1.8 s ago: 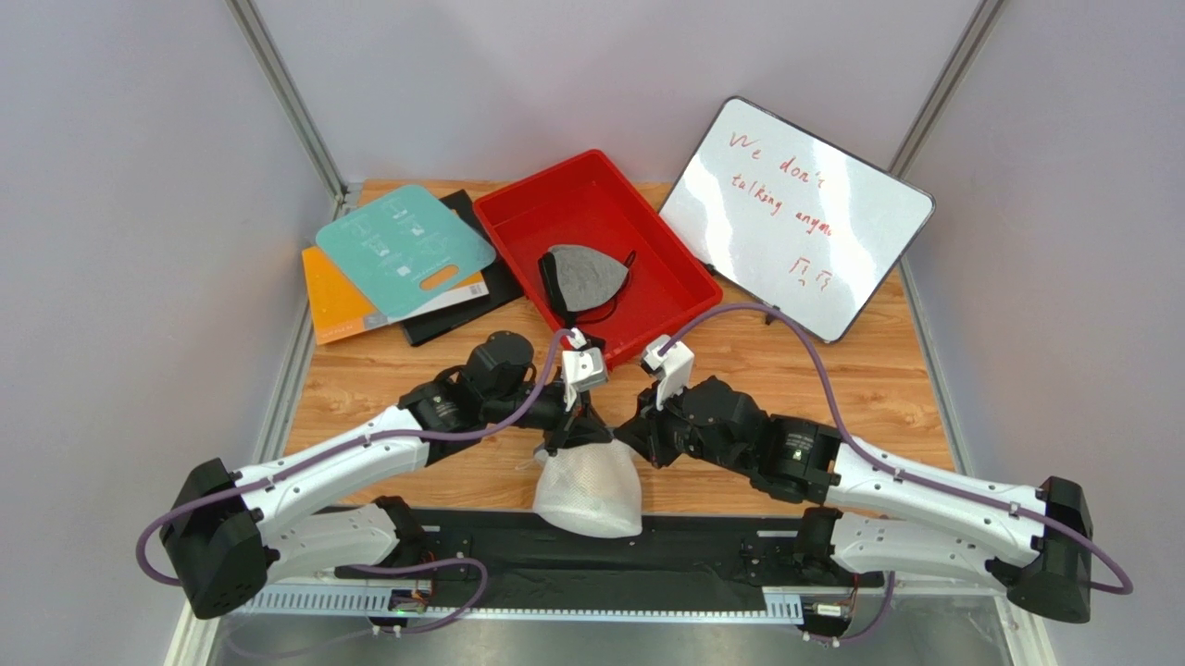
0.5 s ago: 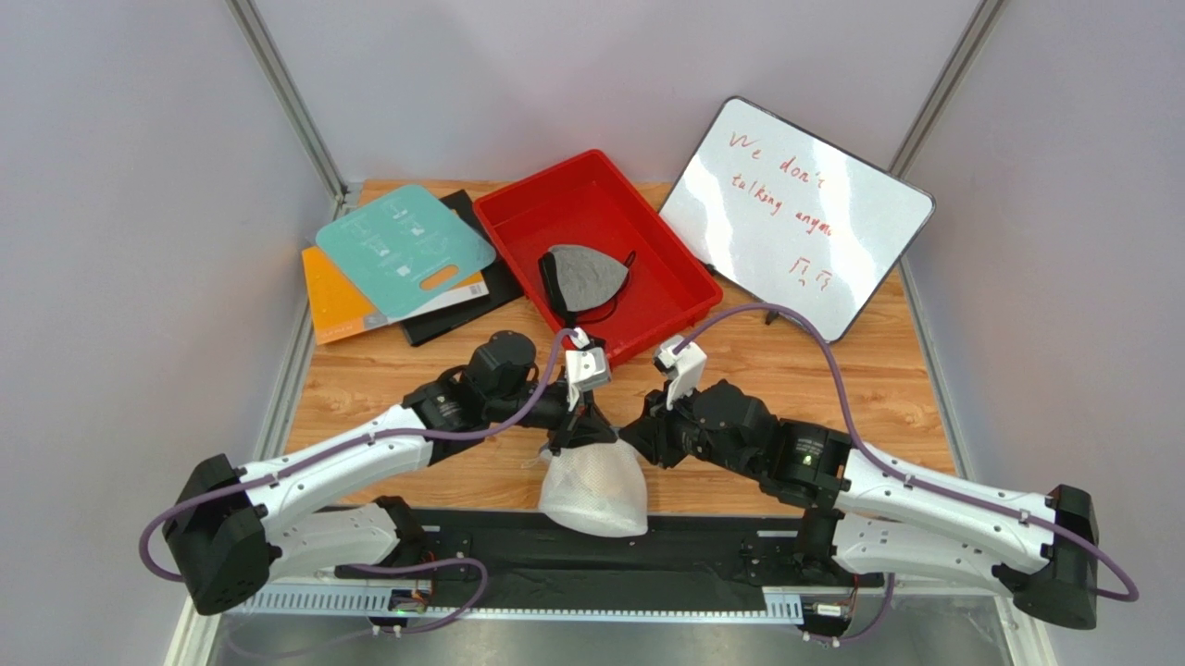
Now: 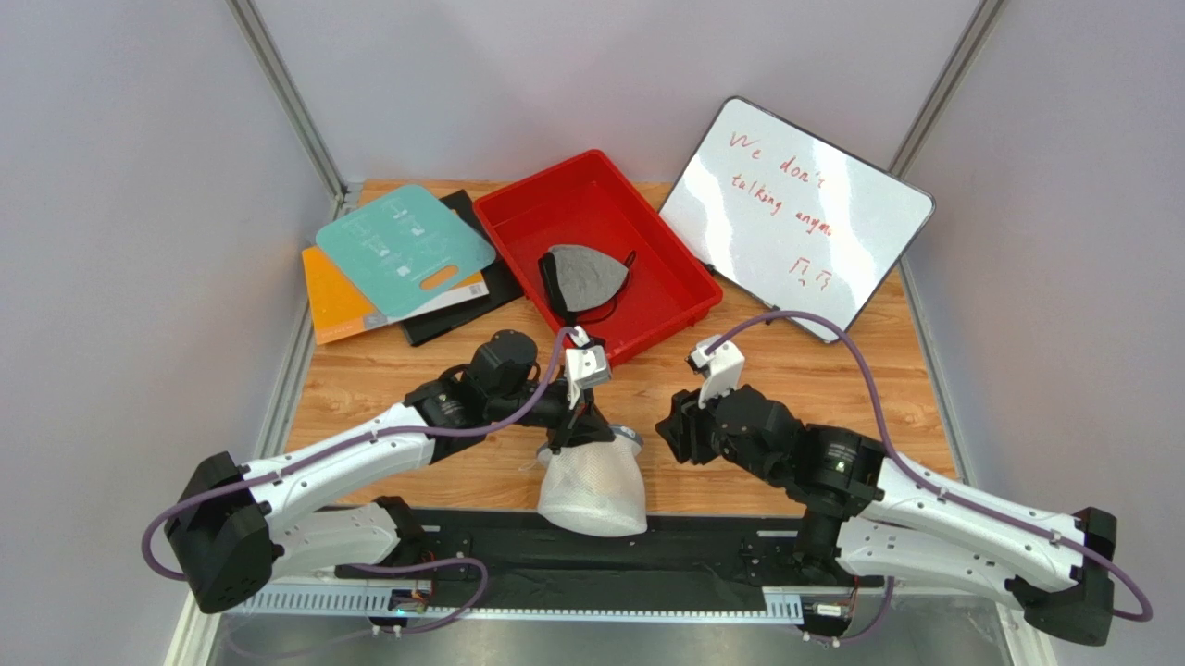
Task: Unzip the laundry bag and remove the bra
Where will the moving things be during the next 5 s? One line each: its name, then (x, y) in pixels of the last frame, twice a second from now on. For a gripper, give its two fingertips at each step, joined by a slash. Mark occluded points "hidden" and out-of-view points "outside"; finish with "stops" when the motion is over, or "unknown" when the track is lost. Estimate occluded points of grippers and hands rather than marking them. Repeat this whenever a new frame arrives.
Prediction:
robot's left gripper: (614, 436)/(614, 436) (614, 437)/(614, 437) (614, 440)/(614, 440) (614, 441)/(614, 441) (614, 442)/(614, 442) (614, 442)/(614, 442) (614, 441)/(614, 441) (613, 441)/(613, 441) (611, 435)/(611, 435) (603, 428)/(603, 429) (619, 401)/(628, 435)
robot's right gripper: (658, 427)/(675, 418) (621, 445)/(633, 433) (620, 446)/(632, 430) (627, 445)/(639, 429) (623, 443)/(632, 429) (625, 443)/(628, 439) (633, 441)/(634, 438) (636, 440)/(636, 440) stops

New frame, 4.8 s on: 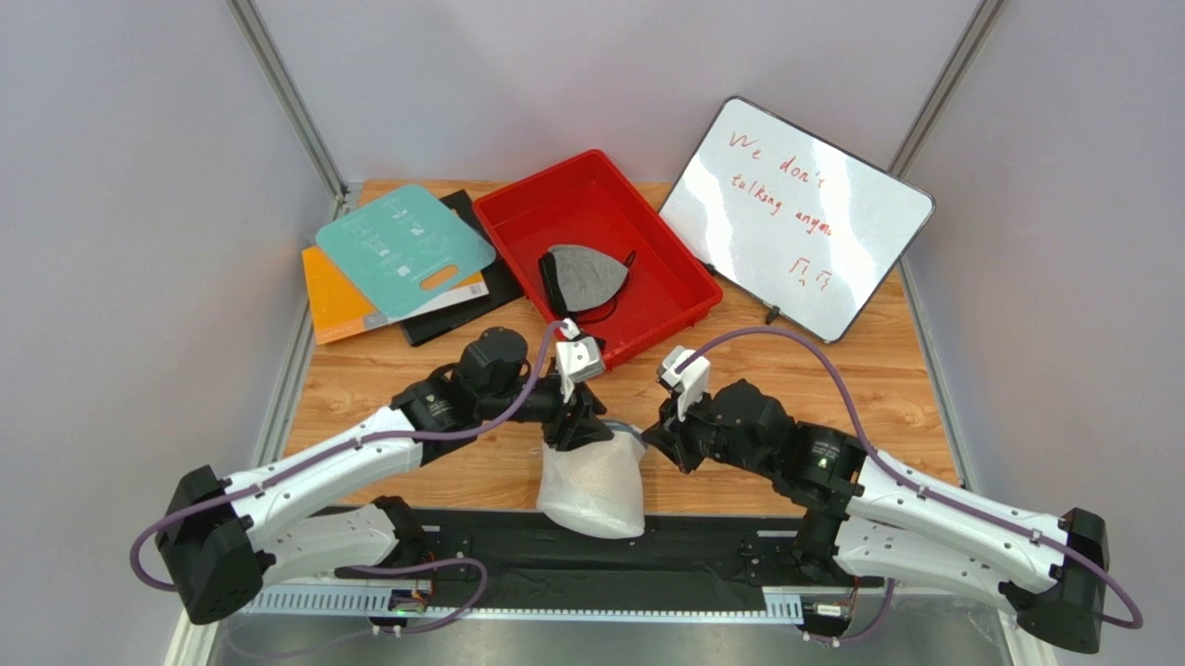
robot's left gripper: (606, 412)/(614, 435) (628, 407)/(635, 440) (632, 429)/(632, 429) (616, 430)/(616, 430) (613, 434)/(613, 434) (613, 447)/(613, 447) (613, 446)/(613, 446) stops
robot's right gripper: (645, 434)/(645, 434) (644, 435)/(644, 435) (648, 429)/(648, 429) (653, 422)/(653, 422) (632, 435)/(639, 425) (619, 445)/(629, 426) (623, 448)/(632, 432) (621, 451)/(627, 438) (622, 455)/(627, 443) stops

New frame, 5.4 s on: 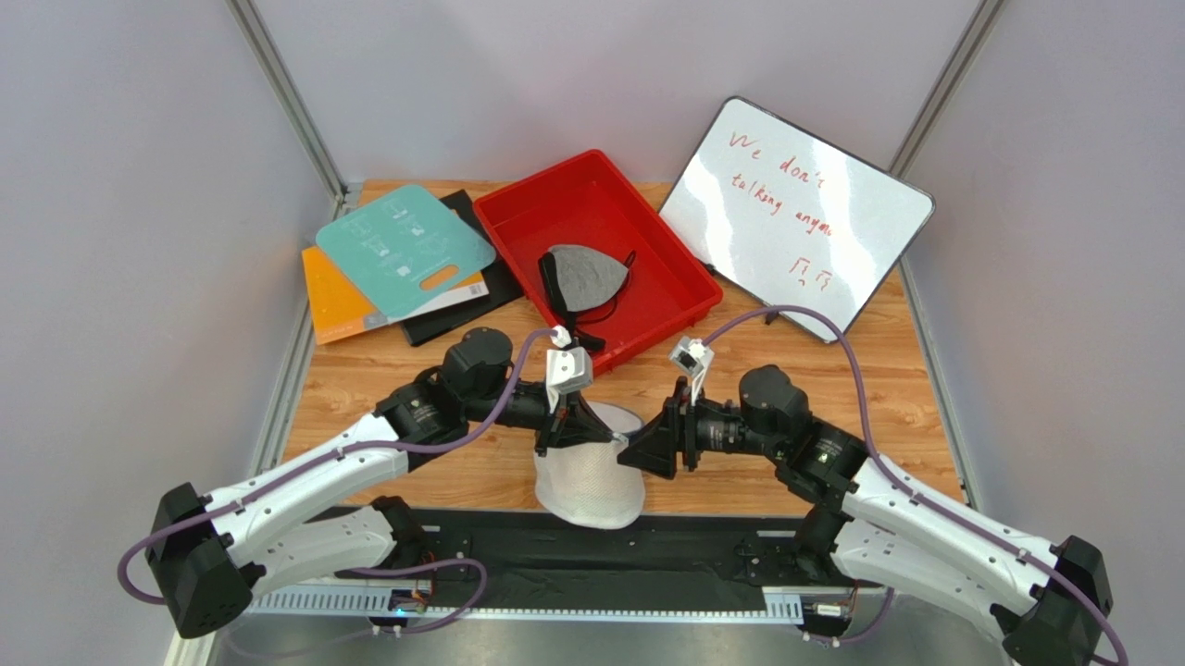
robot's left gripper: (611, 437)/(611, 437) (611, 436)/(611, 436) (611, 436)/(611, 436) (611, 435)/(611, 435) (612, 432)/(612, 432) (609, 431)/(609, 431) (602, 425)/(602, 425) (604, 402)/(614, 446) (625, 415)/(631, 459) (626, 413)/(639, 450) (620, 414)/(641, 439)
robot's right gripper: (618, 457)/(627, 442) (614, 451)/(621, 439) (613, 448)/(618, 440) (612, 442)/(615, 439) (620, 435)/(620, 435) (632, 436)/(632, 436) (639, 433)/(639, 433) stops

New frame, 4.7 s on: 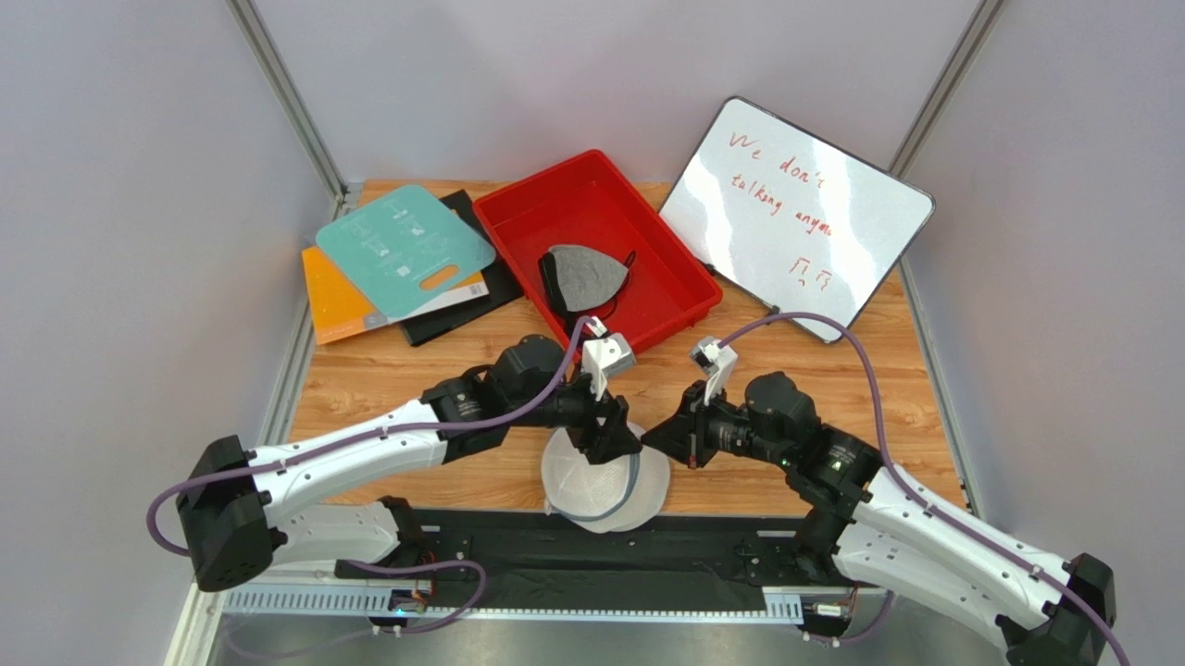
robot's left gripper: (624, 415)/(642, 446) (617, 420)/(639, 442) (628, 431)/(642, 443) (638, 440)/(638, 440) (632, 440)/(632, 440) (625, 437)/(638, 456) (633, 448)/(633, 449) (621, 445)/(621, 445) (604, 442)/(605, 443) (614, 421)/(635, 457) (620, 433)/(634, 456)

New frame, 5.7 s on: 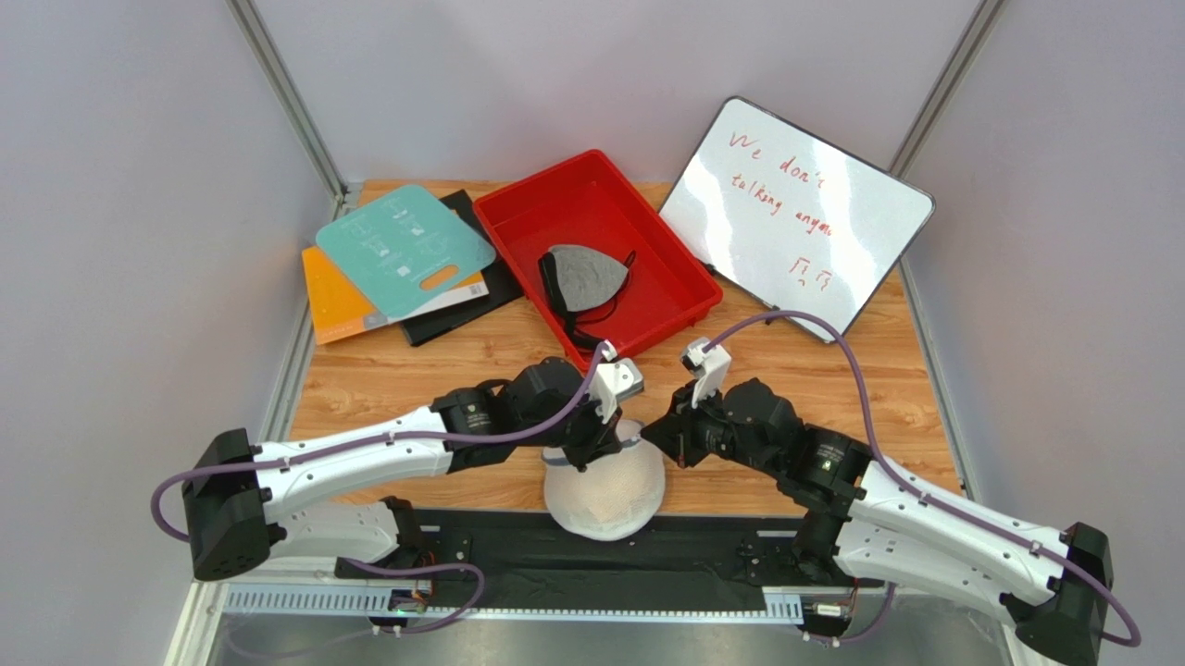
white mesh laundry bag: (604, 481) (599, 473) (592, 469) (586, 471) (585, 473) (582, 469) (596, 480) (597, 496) (594, 498) stops
robot's left gripper: (620, 446)/(620, 446) (609, 442)/(609, 442) (588, 431)/(597, 447) (603, 420)/(620, 446) (592, 400)/(618, 426) (609, 420)/(609, 420) (609, 438)/(609, 438) (600, 468)/(600, 468) stops
robot's right gripper: (644, 431)/(644, 431) (648, 426)/(648, 426) (647, 428)/(647, 428) (632, 431)/(632, 431) (642, 423)/(642, 423) (651, 415)/(651, 415) (633, 433)/(648, 418) (621, 455)/(631, 434) (615, 463)/(618, 448) stops

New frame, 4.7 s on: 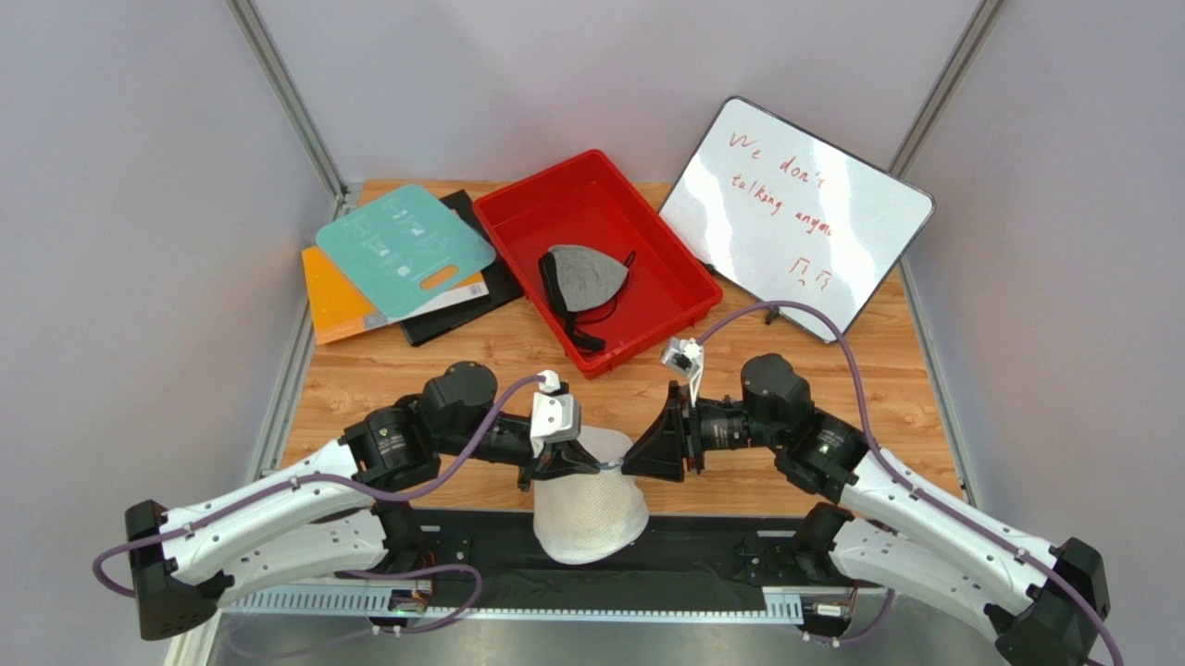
robot's right gripper: (621, 467)/(625, 456) (616, 460)/(621, 448) (612, 460)/(614, 450) (609, 466)/(610, 455) (603, 467)/(604, 460) (606, 455)/(606, 453) (611, 446)/(612, 445) (629, 431)/(629, 431) (628, 437)/(630, 436) (617, 454)/(628, 453) (609, 451)/(620, 452)

